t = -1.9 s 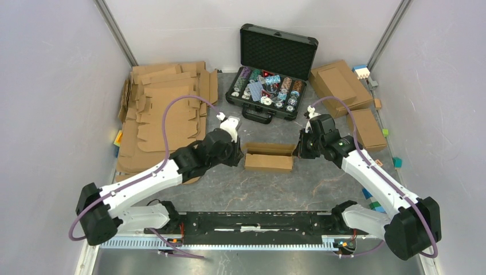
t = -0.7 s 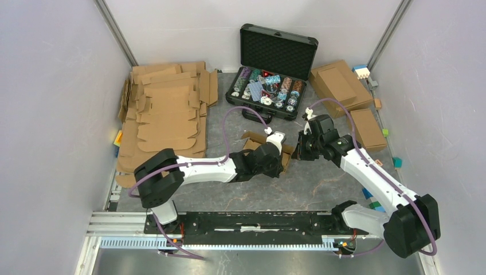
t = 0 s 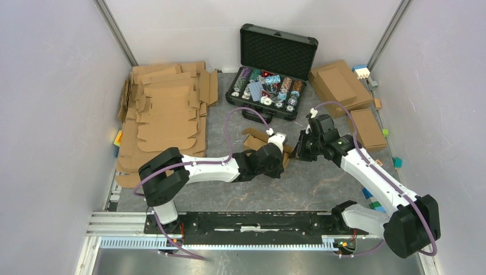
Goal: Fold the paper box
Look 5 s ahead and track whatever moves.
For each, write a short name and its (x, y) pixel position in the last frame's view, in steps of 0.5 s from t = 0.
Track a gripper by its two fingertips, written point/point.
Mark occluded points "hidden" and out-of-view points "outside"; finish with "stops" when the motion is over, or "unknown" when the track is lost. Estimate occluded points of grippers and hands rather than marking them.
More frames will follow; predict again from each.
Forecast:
small brown cardboard box: (268, 150) (270, 146) (272, 143) (270, 141) (266, 139) stops
robot's left gripper: (283, 169)/(283, 169) (270, 165)/(275, 167) (237, 141)/(250, 142) (246, 142)/(261, 144) (259, 150)/(268, 151) (259, 152)/(266, 153) (259, 153)/(266, 153) (258, 153)/(266, 154) (260, 153)/(267, 153) (256, 154)/(262, 154) (250, 148)/(262, 147)
robot's right gripper: (290, 157)/(290, 157) (292, 158)/(292, 158) (292, 157)/(292, 157) (288, 156)/(288, 156) (277, 159)/(277, 159) (267, 158)/(276, 155) (268, 156)/(283, 150) (267, 150)/(281, 145) (260, 157)/(269, 151) stops

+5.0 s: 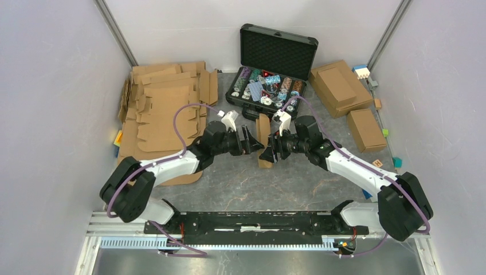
small brown cardboard box: (264, 141) (264, 141) (264, 141) (264, 141) (266, 141) (268, 142) (270, 143) (274, 146) (272, 146) (271, 146) (271, 153)
robot's left gripper: (251, 148)/(263, 146) (257, 147)/(263, 146) (257, 146)/(264, 145) (259, 144)/(268, 142) (259, 145)/(269, 142) (246, 143)/(255, 139) (258, 150)/(259, 150) (276, 158)/(276, 158) (249, 149)/(249, 149) (240, 148)/(241, 148) (232, 144)/(239, 145)
robot's right gripper: (260, 157)/(268, 150) (262, 157)/(274, 149) (262, 159)/(278, 150) (255, 157)/(270, 150) (260, 154)/(277, 146) (259, 150)/(275, 144) (260, 139)/(276, 137) (266, 143)/(282, 136) (263, 149)/(278, 139) (268, 146)/(277, 139) (269, 158)/(276, 151)

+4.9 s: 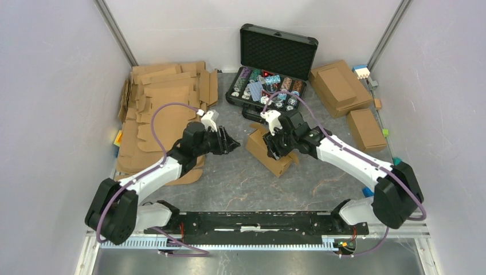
small brown cardboard box: (271, 150) (272, 163) (273, 174) (273, 174) (273, 175) (273, 174) (275, 171) (275, 167) (274, 166) (274, 164) (271, 161)
robot's left gripper: (233, 144)/(239, 144) (238, 147)/(245, 150) (245, 153)/(250, 156) (246, 155)/(250, 157) (253, 158)/(253, 158) (251, 157)/(251, 157) (253, 155)/(253, 155) (250, 153)/(252, 154) (249, 147)/(256, 151) (255, 146)/(255, 146) (252, 146)/(252, 146)
robot's right gripper: (269, 154)/(276, 147) (272, 174)/(278, 166) (272, 177)/(278, 168) (272, 179)/(277, 170) (272, 179)/(278, 170) (273, 177)/(278, 168) (274, 173)/(280, 164) (274, 170)/(281, 161) (273, 168)/(280, 160) (273, 168)/(280, 160) (272, 170)/(287, 155)

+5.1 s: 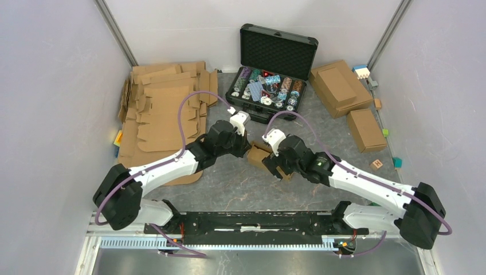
robot's right gripper: (272, 169)/(288, 154) (280, 167)/(297, 155) (276, 168)/(293, 156) (278, 166)/(295, 154) (268, 166)/(282, 151) (267, 167)/(276, 155) (269, 164)/(276, 155) (269, 164)/(283, 149) (288, 163)/(306, 154) (291, 167)/(305, 164) (291, 167)/(297, 166)

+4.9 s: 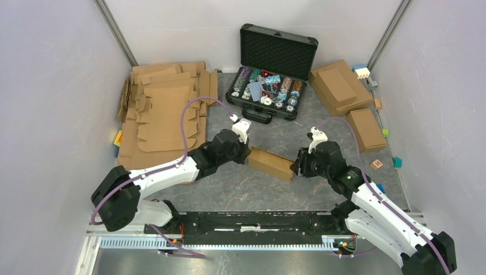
robot's right gripper: (291, 167)/(298, 166) (291, 167)/(295, 167) (294, 170)/(296, 170) (294, 169)/(296, 169) (296, 168)/(296, 168) (295, 169)/(295, 169) (300, 168)/(300, 168) (302, 170)/(302, 170) (302, 169)/(308, 171) (291, 170)/(310, 169) (294, 158)/(304, 156)

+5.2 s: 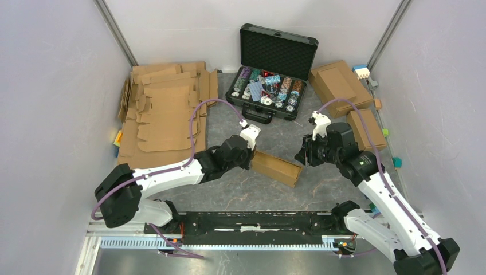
robot's right gripper: (295, 156)/(300, 155) (292, 168)/(294, 168) (290, 171)/(292, 170) (290, 172)/(292, 171) (290, 171)/(292, 171) (290, 171)/(292, 170) (294, 161)/(294, 161) (296, 173)/(296, 173) (285, 172)/(299, 163) (274, 173)/(288, 159) (281, 179)/(294, 164)

